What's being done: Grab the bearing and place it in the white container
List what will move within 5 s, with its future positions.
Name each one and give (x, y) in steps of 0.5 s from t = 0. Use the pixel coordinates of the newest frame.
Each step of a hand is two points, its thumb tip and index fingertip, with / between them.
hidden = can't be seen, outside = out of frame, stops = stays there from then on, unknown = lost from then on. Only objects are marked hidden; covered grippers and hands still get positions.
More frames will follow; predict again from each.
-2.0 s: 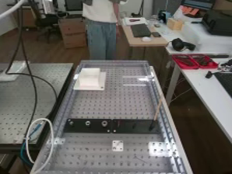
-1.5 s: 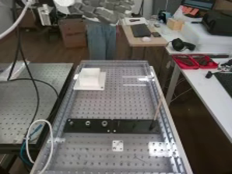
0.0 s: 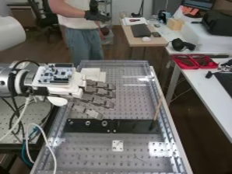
five-fingered robot hand: (95, 90)/(115, 87) (96, 108)/(111, 105) (96, 121)/(108, 120) (97, 122)/(106, 125) (99, 122)/(107, 125) (101, 123)/(108, 123) stops
human hand in black glove on the left: (108, 16)/(111, 19) (108, 21)/(111, 24) (109, 25)/(111, 28) (109, 27)/(111, 30) (110, 27)/(112, 31) (111, 28)/(113, 31) (111, 28)/(114, 30) (111, 28)/(114, 31) stops

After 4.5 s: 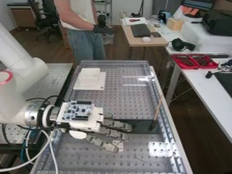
five-fingered robot hand: (101, 124)/(108, 123) (102, 124)/(108, 123) (102, 124)/(108, 123) (102, 124)/(108, 123) (102, 124)/(108, 123) (102, 124)/(108, 123) (103, 120)/(109, 119) (102, 111)/(109, 110) (95, 88)/(101, 87) (93, 74)/(99, 73) (90, 64)/(96, 62)
human hand in black glove on the left: (111, 30)/(114, 31) (111, 30)/(115, 31) (112, 30)/(115, 32) (112, 30)/(115, 32) (112, 30)/(115, 32) (112, 30)/(115, 32) (112, 27)/(116, 28) (111, 21)/(115, 22) (105, 13)/(108, 13) (100, 9)/(104, 9) (98, 8)/(101, 8)

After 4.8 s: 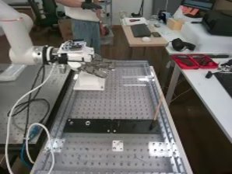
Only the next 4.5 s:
five-fingered robot hand: (92, 67)/(98, 66) (88, 61)/(94, 60) (85, 65)/(91, 63) (86, 69)/(92, 68) (86, 70)/(94, 67) (88, 59)/(99, 53) (92, 50)/(107, 44) (98, 48)/(116, 43) (103, 46)/(123, 40) (101, 43)/(123, 37)
human hand in black glove on the left: (99, 8)/(102, 8) (97, 10)/(101, 10) (98, 13)/(102, 13) (99, 14)/(102, 14) (99, 12)/(102, 13) outside outside outside outside outside
bare human hand on the right: (101, 33)/(103, 35) (101, 33)/(102, 36) (101, 33)/(103, 36) (101, 33)/(103, 36) (103, 33)/(105, 36) (120, 31)/(125, 32) (132, 31)/(140, 29) (133, 32)/(141, 30) (133, 31)/(141, 29) outside

